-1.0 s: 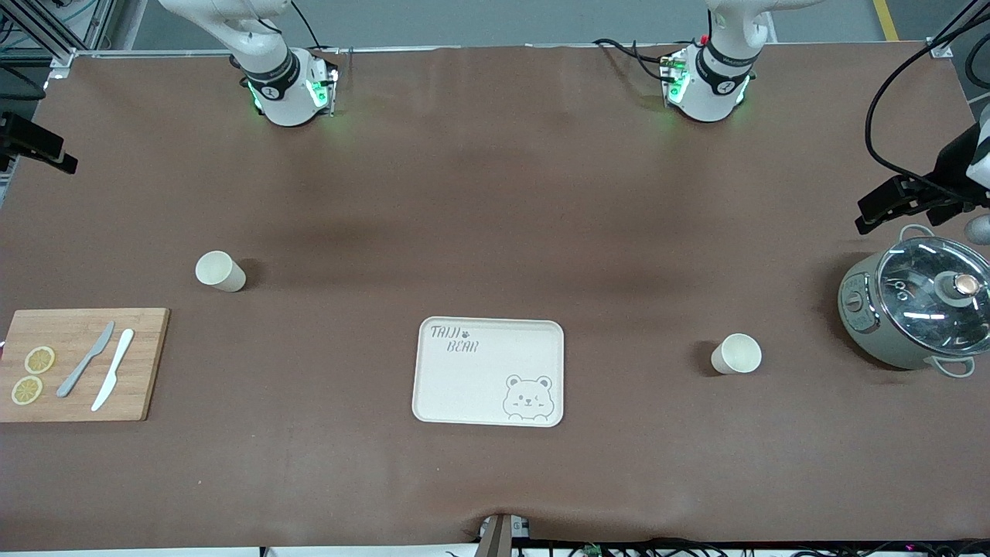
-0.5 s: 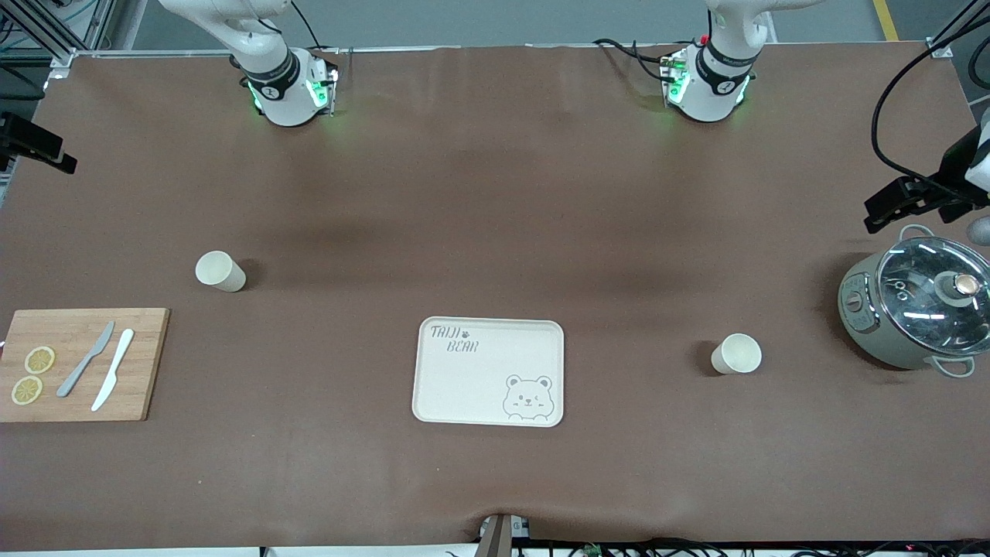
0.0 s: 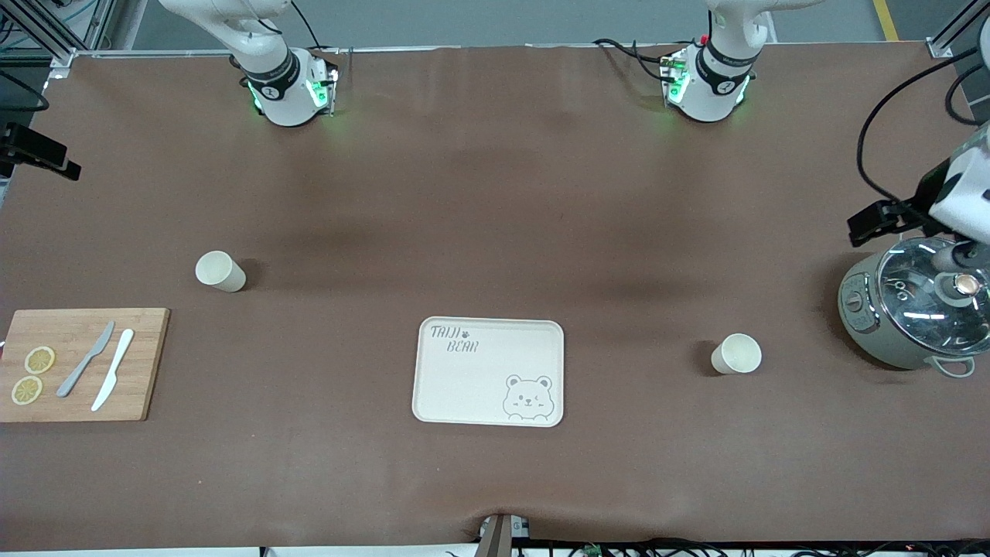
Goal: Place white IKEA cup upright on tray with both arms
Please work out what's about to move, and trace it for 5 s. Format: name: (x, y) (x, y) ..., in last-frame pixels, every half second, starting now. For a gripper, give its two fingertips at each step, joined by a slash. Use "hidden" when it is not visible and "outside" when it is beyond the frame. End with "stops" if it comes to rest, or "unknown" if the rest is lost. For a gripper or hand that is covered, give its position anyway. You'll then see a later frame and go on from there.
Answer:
white cup: (220, 271) (220, 271) (220, 271) (220, 271) (220, 271) (220, 271) (221, 271) (222, 271) (223, 270) (233, 269) (296, 281)
white cup: (736, 354) (736, 354) (736, 354) (736, 354) (736, 354) (725, 356) (683, 357) (626, 356) (566, 351) (529, 347) (527, 354)
robot's left gripper: (855, 241)/(922, 232) (818, 294)/(872, 285) (774, 332)/(819, 324) (752, 346)/(790, 338) (744, 353)/(765, 348) (737, 355)/(739, 354) (708, 362)/(709, 362) (631, 351)/(632, 351) (574, 355)/(575, 355) (537, 345)/(539, 345) (534, 351)/(554, 343)
robot's right gripper: (17, 172)/(79, 175) (41, 196)/(99, 199) (90, 236)/(142, 240) (135, 260)/(178, 267) (169, 264)/(207, 271) (186, 262)/(220, 268) (203, 265)/(210, 266) (206, 266)/(207, 266) (197, 264)/(198, 264) (210, 264)/(211, 264) (279, 272)/(280, 272)

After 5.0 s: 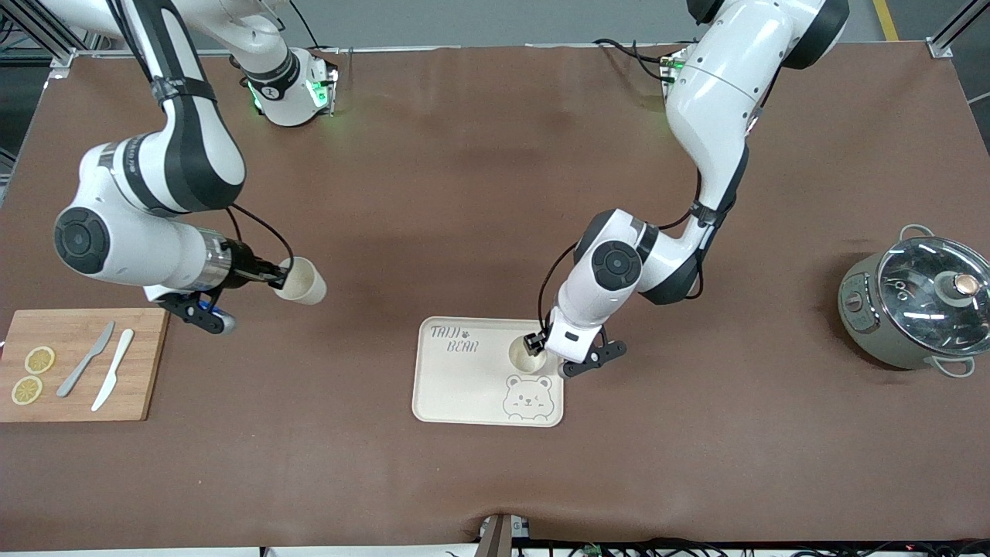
white cup: (300, 282) (374, 300) (431, 326) (439, 337) stops
robot's left gripper: (534, 352)/(555, 343) (553, 363)/(593, 346) (640, 349)/(688, 332) (728, 339)/(778, 319) (812, 271)/(873, 256) (845, 188)/(912, 173) (834, 150)/(905, 144) (843, 150)/(911, 145) (834, 149)/(902, 145) stops
robot's right gripper: (284, 272)/(285, 273) (360, 288)/(361, 289) (422, 317)/(423, 318) (428, 328)/(429, 329) (425, 327)/(431, 333) (401, 304)/(430, 332) (315, 282)/(352, 314) (216, 255)/(268, 271) (113, 233)/(175, 237) (28, 208)/(93, 210) (11, 178)/(76, 180)

